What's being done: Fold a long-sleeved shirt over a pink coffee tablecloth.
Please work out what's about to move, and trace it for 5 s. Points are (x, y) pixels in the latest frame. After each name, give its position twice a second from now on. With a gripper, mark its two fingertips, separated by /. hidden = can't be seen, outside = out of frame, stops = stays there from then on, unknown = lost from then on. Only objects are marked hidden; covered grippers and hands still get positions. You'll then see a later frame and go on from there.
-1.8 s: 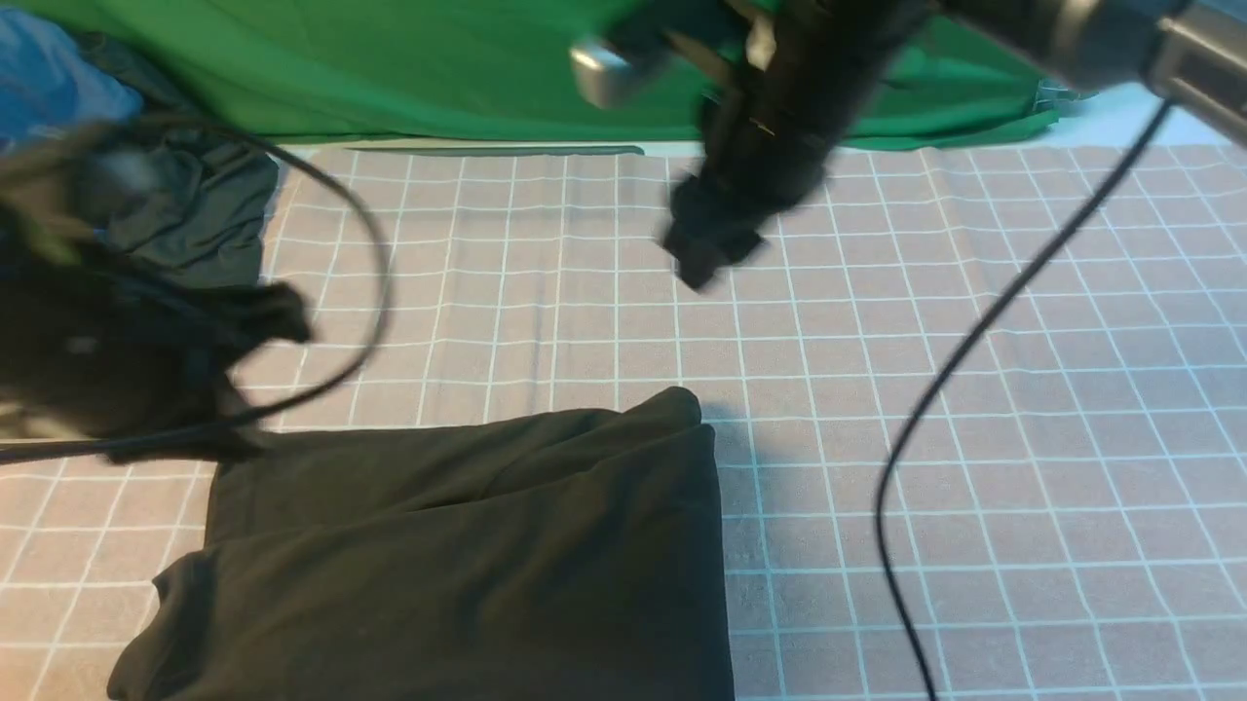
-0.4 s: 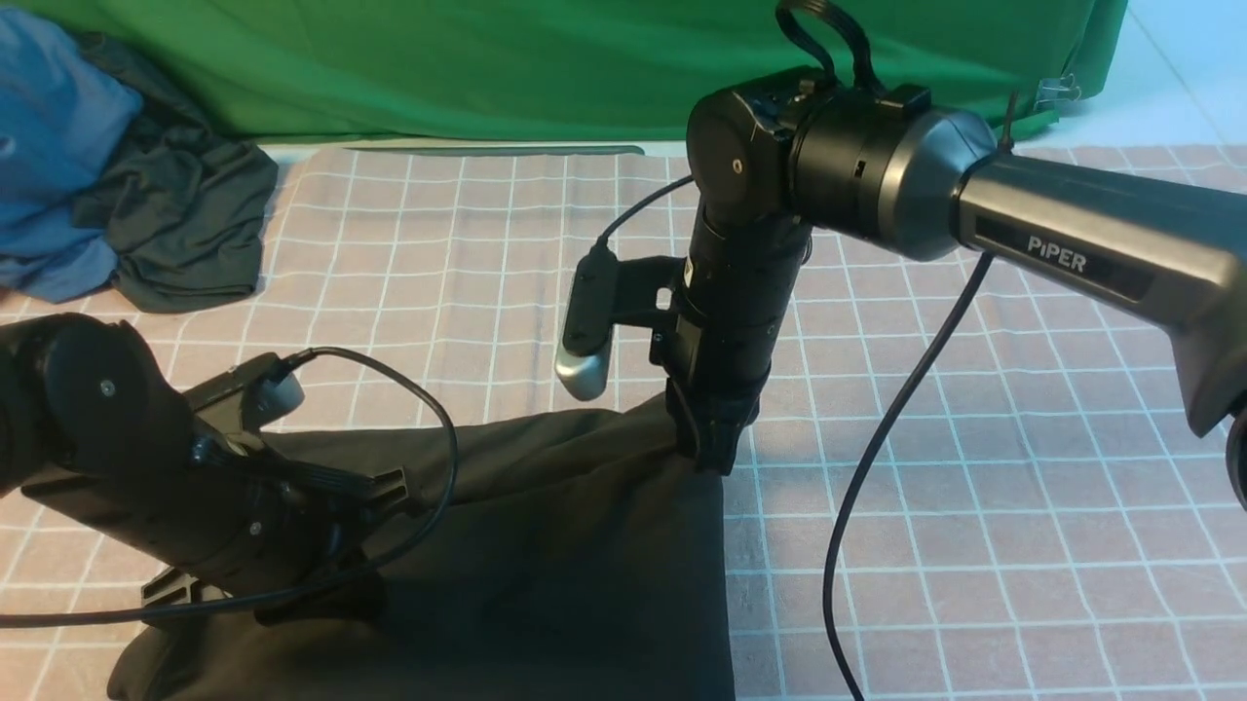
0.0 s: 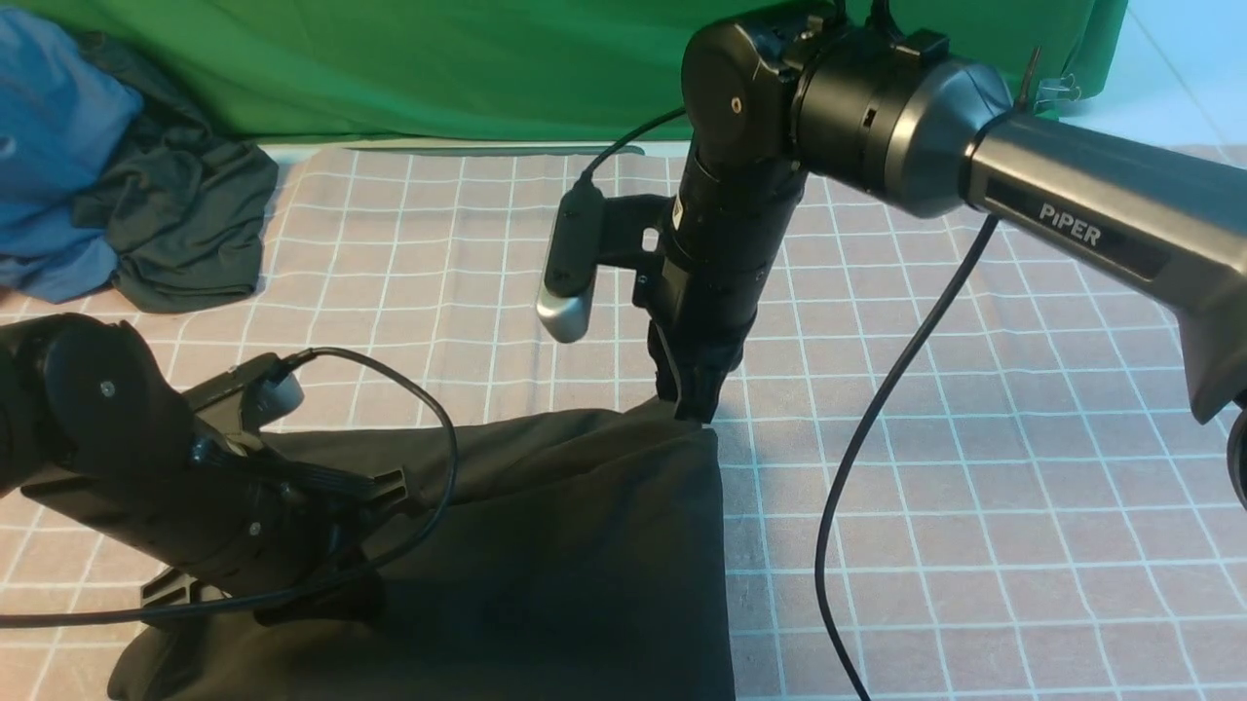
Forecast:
dark long-sleeved shirt: (464, 573) (464, 573) (464, 573) (472, 556) (480, 542) (481, 537) (478, 534) (477, 534) (477, 534) (437, 506) (388, 471)
robot's left gripper: (372, 597)/(374, 597) (370, 594)/(373, 593) (370, 592)/(373, 591) (370, 590)/(373, 590) (368, 591)/(370, 590) (333, 561)/(335, 560) (97, 520)/(99, 517) (137, 487)/(210, 436) (182, 496)/(220, 477) (188, 352)/(192, 350) (197, 283)/(201, 281)
robot's right gripper: (670, 394)/(670, 389) (647, 473)/(652, 421) (663, 493)/(664, 455) (662, 433)/(663, 427) (652, 382)/(653, 376) (634, 374)/(642, 341) (652, 337)/(674, 286) (673, 331)/(695, 285) (673, 327)/(695, 282) (666, 317)/(689, 272) (663, 312)/(687, 268)

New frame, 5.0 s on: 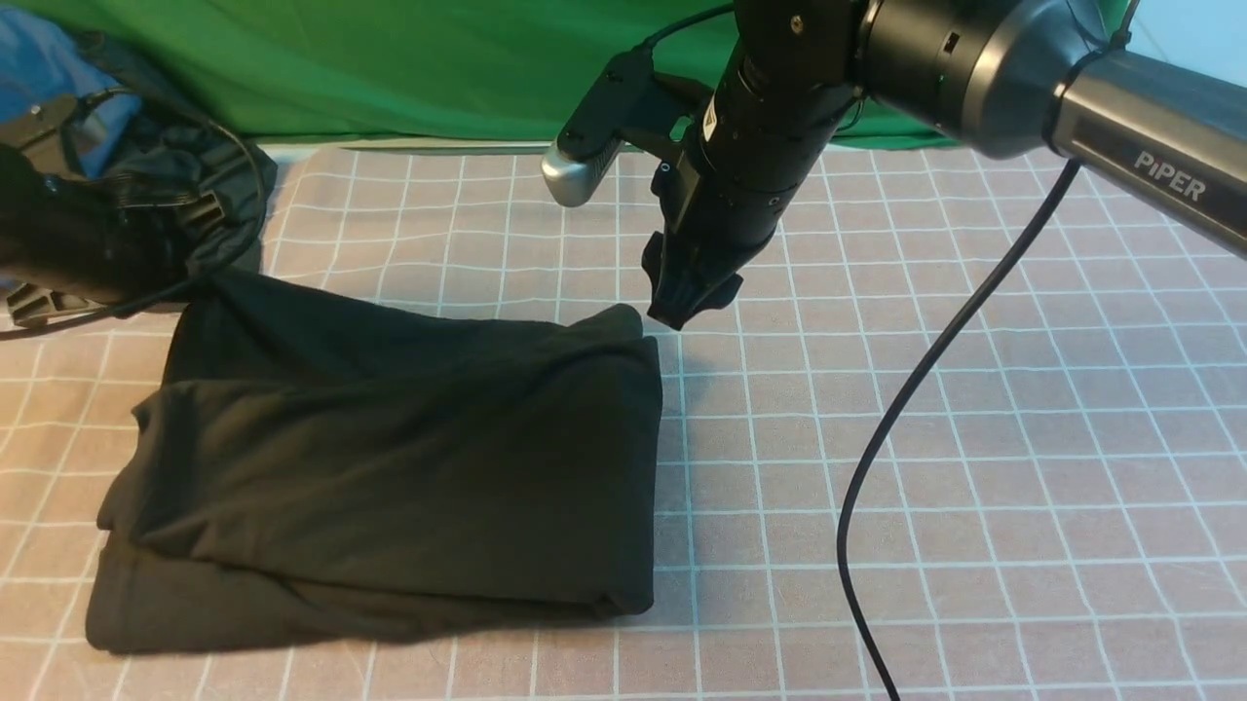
dark long-sleeved shirt: (388, 471) (388, 479) (388, 481) (388, 481) (453, 446) (519, 412) (532, 405) stops
robot's left gripper: (197, 283)/(201, 281) (135, 209)/(182, 188) (122, 176)/(127, 173) (107, 316)/(109, 315) (112, 337)/(114, 336) (113, 339)/(115, 338) (111, 338)/(113, 337) (17, 329)/(19, 328) outside outside outside
robot's right gripper: (663, 312)/(687, 268) (678, 338)/(755, 299) (611, 376)/(693, 354) (598, 388)/(669, 369) (619, 366)/(632, 362) (719, 318)/(732, 315) (739, 287)/(794, 270) outside outside outside outside

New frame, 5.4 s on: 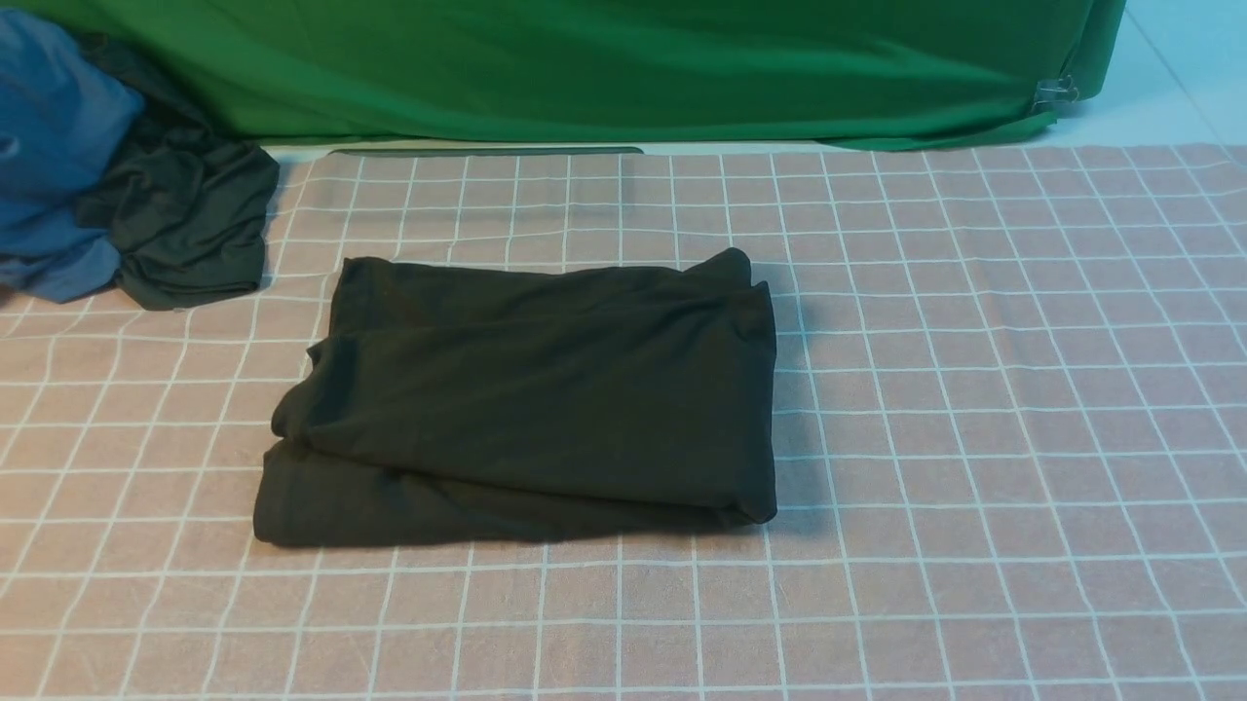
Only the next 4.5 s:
robot's left gripper: outside outside outside (80, 606)/(83, 605) stops

